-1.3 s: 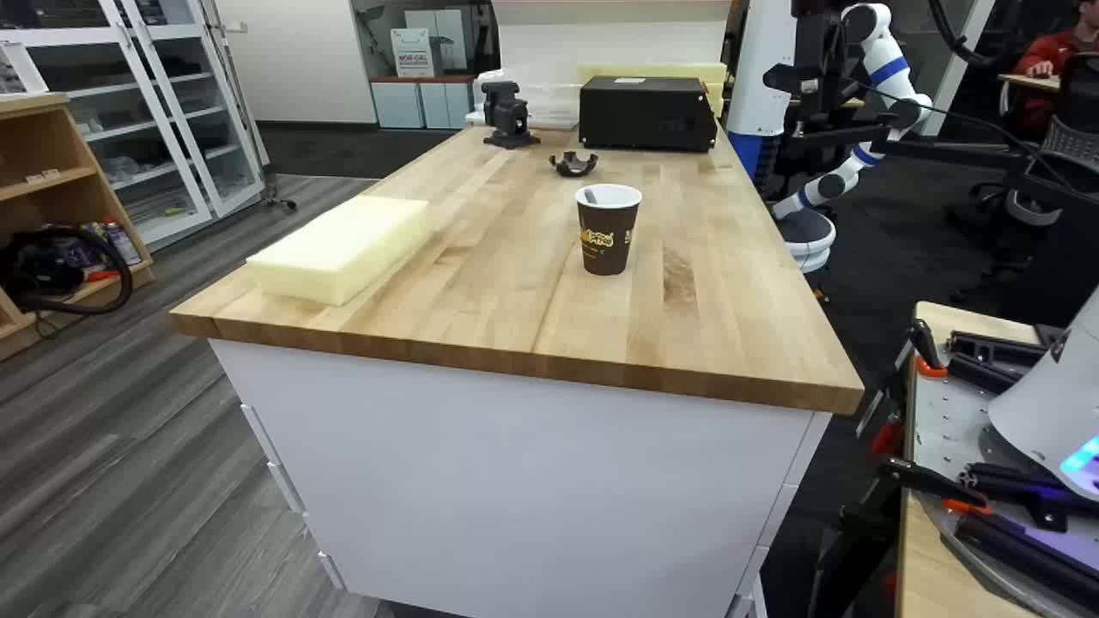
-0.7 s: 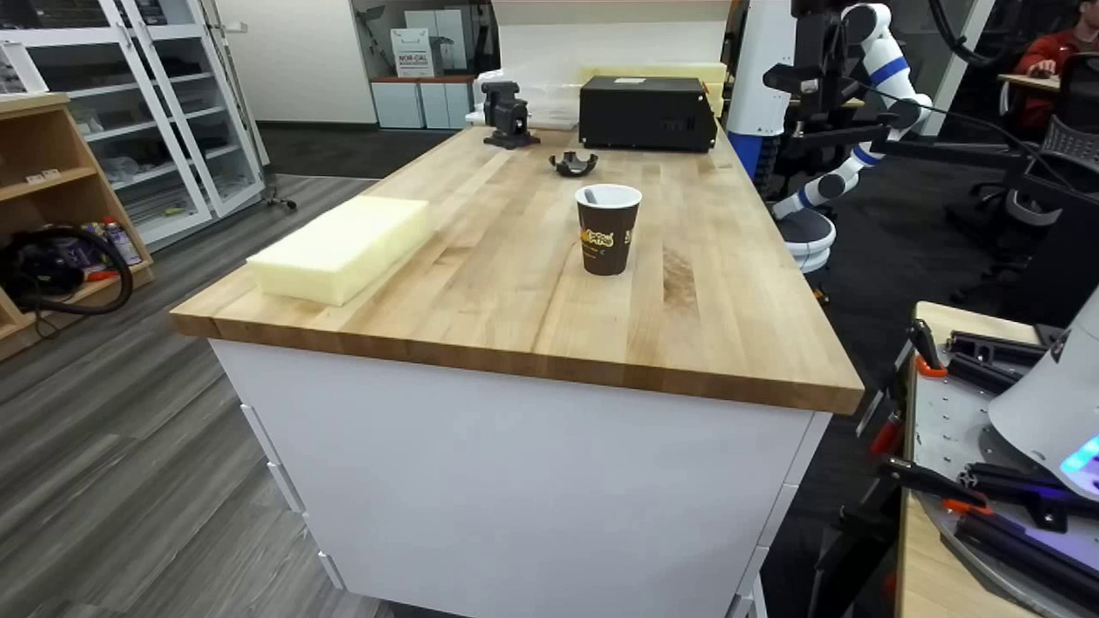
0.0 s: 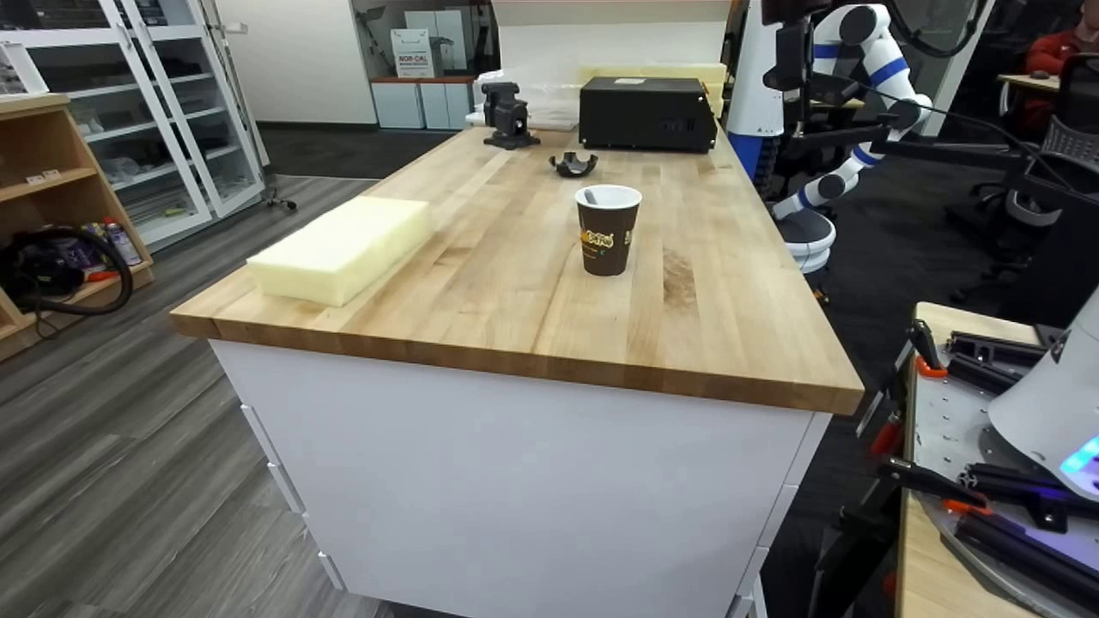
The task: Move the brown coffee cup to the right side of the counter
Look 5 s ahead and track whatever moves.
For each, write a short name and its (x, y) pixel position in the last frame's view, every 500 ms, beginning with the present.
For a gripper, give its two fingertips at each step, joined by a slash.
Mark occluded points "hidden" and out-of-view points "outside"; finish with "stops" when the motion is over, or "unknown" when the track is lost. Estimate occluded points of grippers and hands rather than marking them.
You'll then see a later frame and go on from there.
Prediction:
brown paper coffee cup: (606, 230) (606, 230) (606, 230) (606, 230) (606, 230) (606, 230) (606, 230) (607, 229) (606, 218) (612, 195) (635, 161)
gripper: (798, 111)/(791, 121) (701, 91)/(701, 116) (637, 79)/(634, 105) (599, 100)/(598, 119) (592, 152)/(594, 166) (606, 174)/(608, 187) (609, 190)/(611, 202) (611, 200)/(612, 206) (610, 185)/(610, 186) (613, 167)/(613, 168) (645, 128)/(645, 129)

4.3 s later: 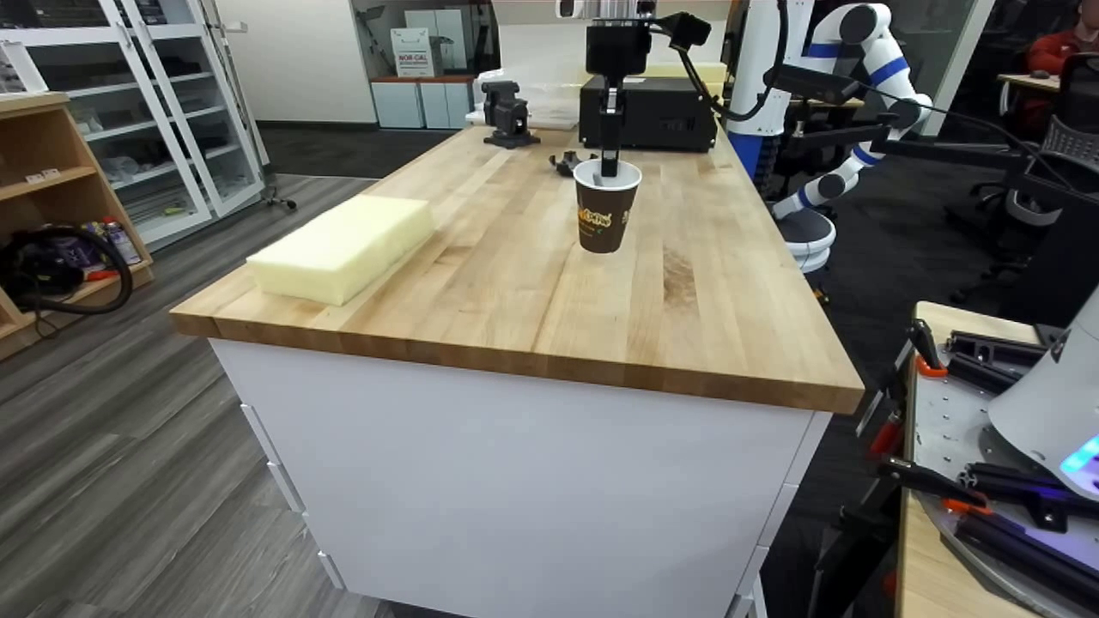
brown paper coffee cup: (604, 206) (627, 172) (650, 139) (667, 128) (680, 131) (693, 135) (685, 134) (683, 141) (677, 151) (675, 157) (674, 164)
gripper: (609, 175)/(609, 176) (630, 141)/(630, 142) (662, 108)/(661, 108) (695, 99)/(695, 99) (712, 97)/(712, 97) (700, 113)/(700, 114) (691, 111)/(691, 112) (688, 117)/(688, 118) (684, 129)/(684, 129) (680, 143)/(680, 144) (675, 143)/(673, 146)

